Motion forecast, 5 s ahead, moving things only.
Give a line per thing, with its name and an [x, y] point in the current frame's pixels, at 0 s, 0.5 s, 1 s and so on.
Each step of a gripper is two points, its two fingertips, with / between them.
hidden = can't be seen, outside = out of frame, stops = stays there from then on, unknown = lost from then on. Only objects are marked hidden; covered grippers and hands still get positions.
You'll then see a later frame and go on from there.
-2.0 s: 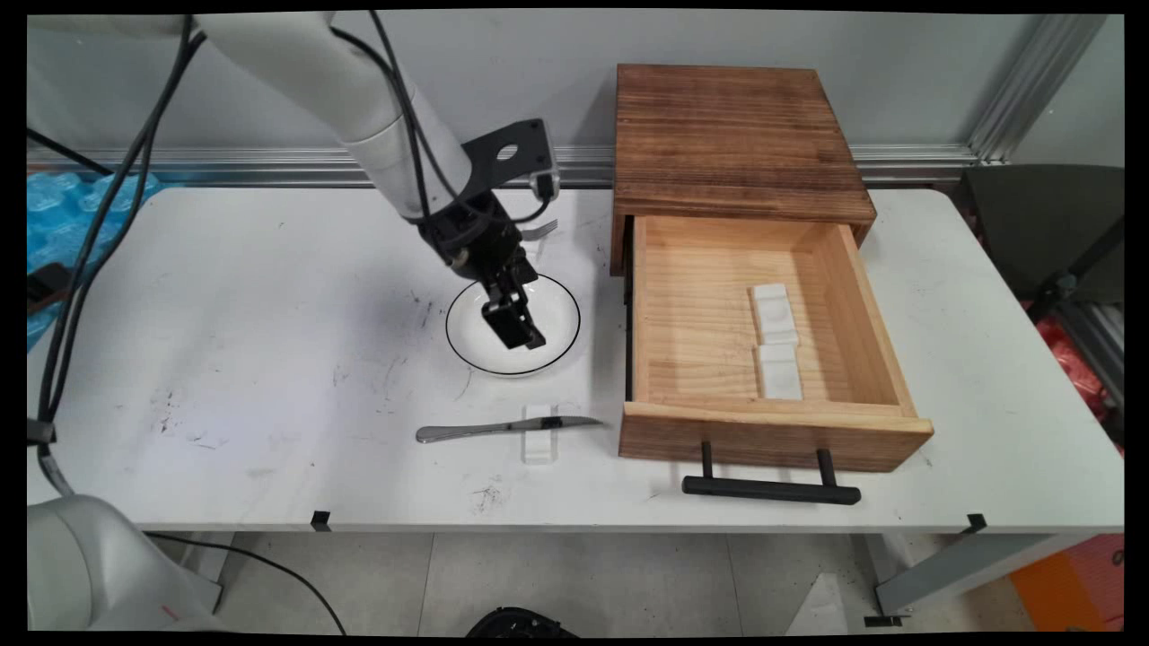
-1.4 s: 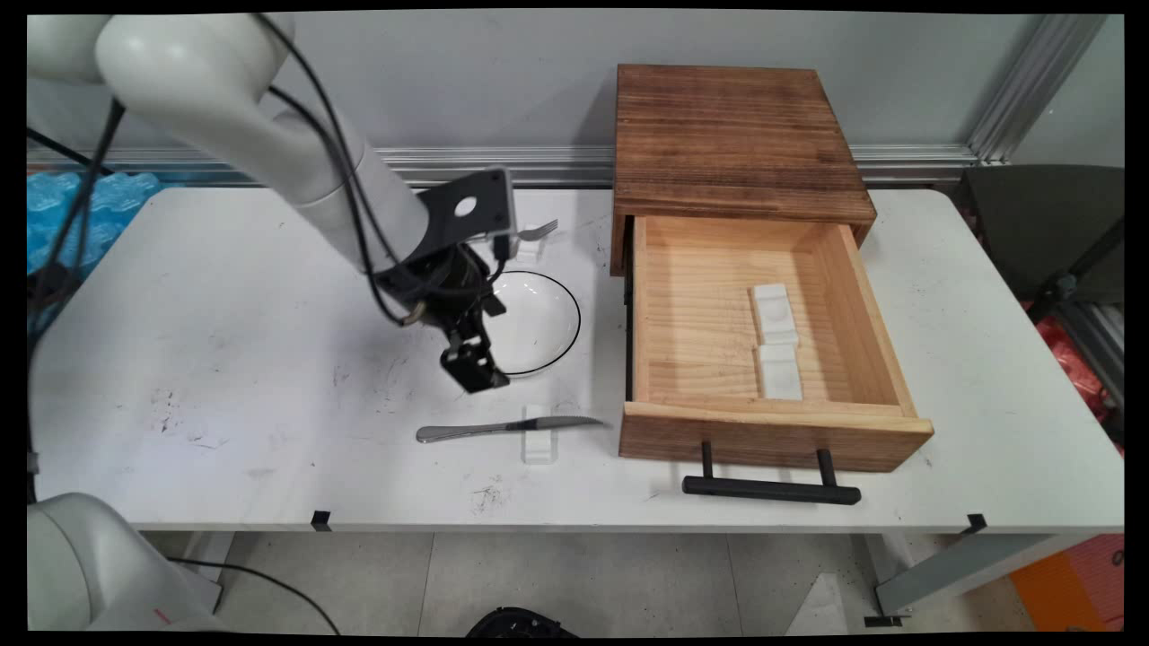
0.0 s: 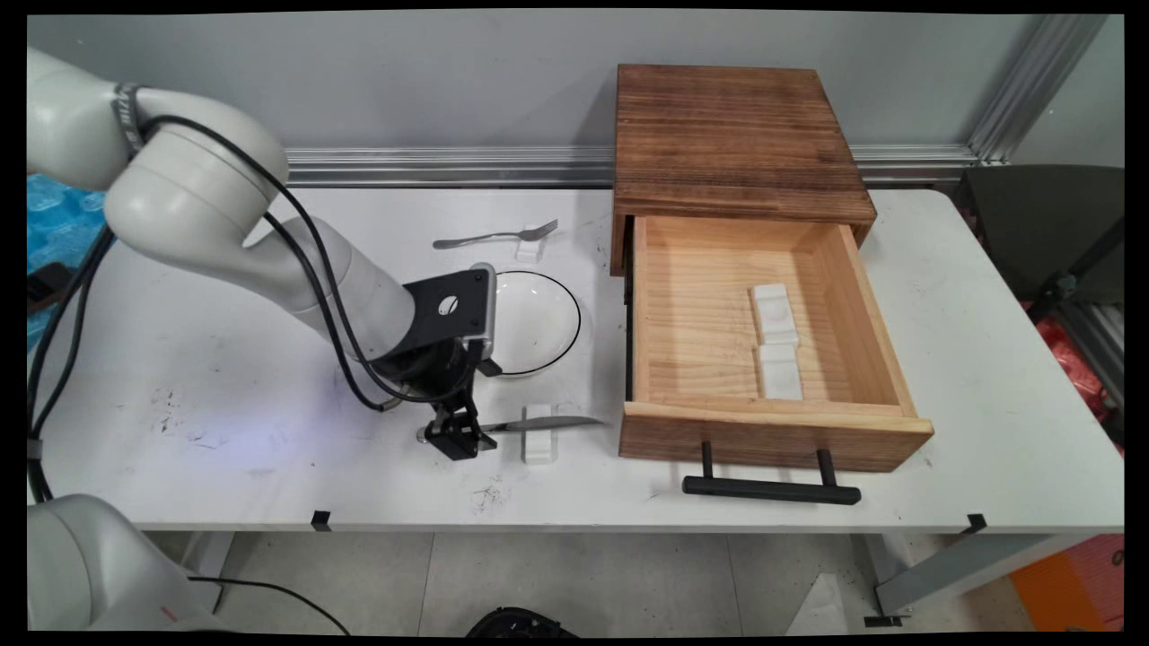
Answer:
silver table knife: [510, 427] [510, 427] [510, 427] [510, 427] [510, 427] [510, 427] [511, 429] [507, 426] [492, 406] [485, 371] [508, 323]
black robot gripper: [476, 454]/[496, 373] [483, 462]/[499, 382] [484, 464]/[499, 385] [482, 463]/[496, 386] [482, 460]/[496, 390] [484, 444]/[488, 419] [486, 441]/[487, 429] [483, 438]/[484, 426] [468, 418]/[468, 405] [460, 381]/[460, 369] [483, 332]/[482, 321]

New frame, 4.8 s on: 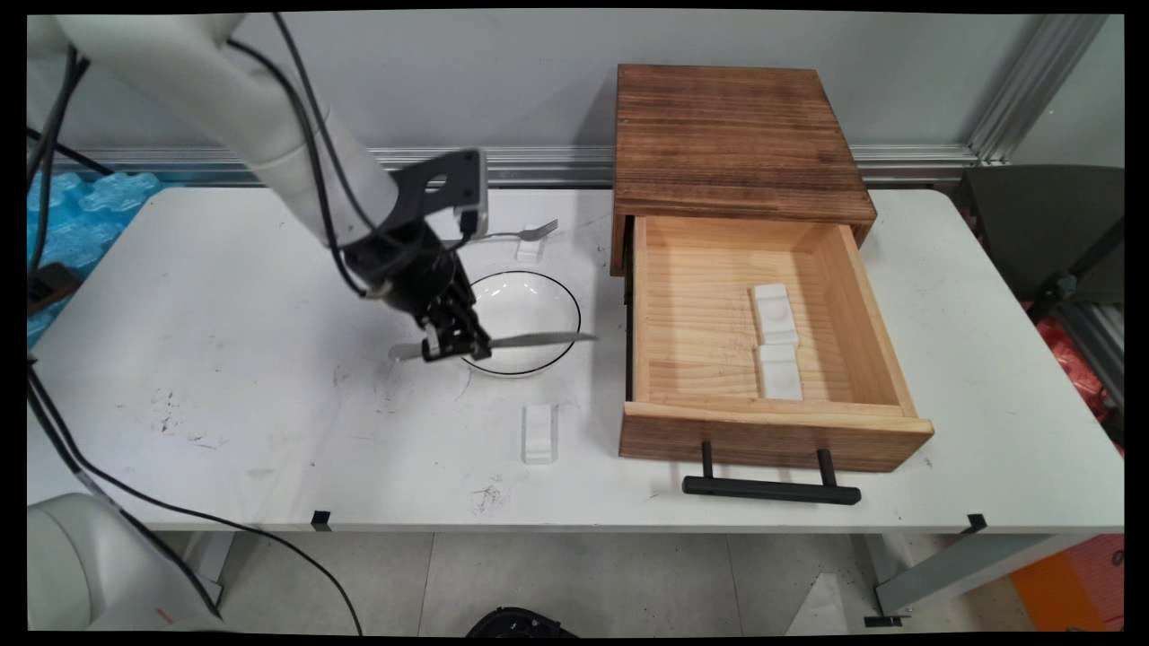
silver table knife: [492, 345] [536, 292] [625, 258] [690, 253] [721, 283] [752, 312] [758, 328] [763, 343] [762, 356] [756, 364] [756, 370]
black robot gripper: [467, 353]/[467, 343] [511, 301]/[509, 290] [598, 266]/[596, 256] [665, 262]/[663, 251] [697, 292]/[695, 281] [729, 321]/[727, 310] [735, 338]/[733, 326] [739, 353]/[738, 341] [737, 366]/[735, 354] [733, 375]/[733, 362] [734, 380]/[734, 368]

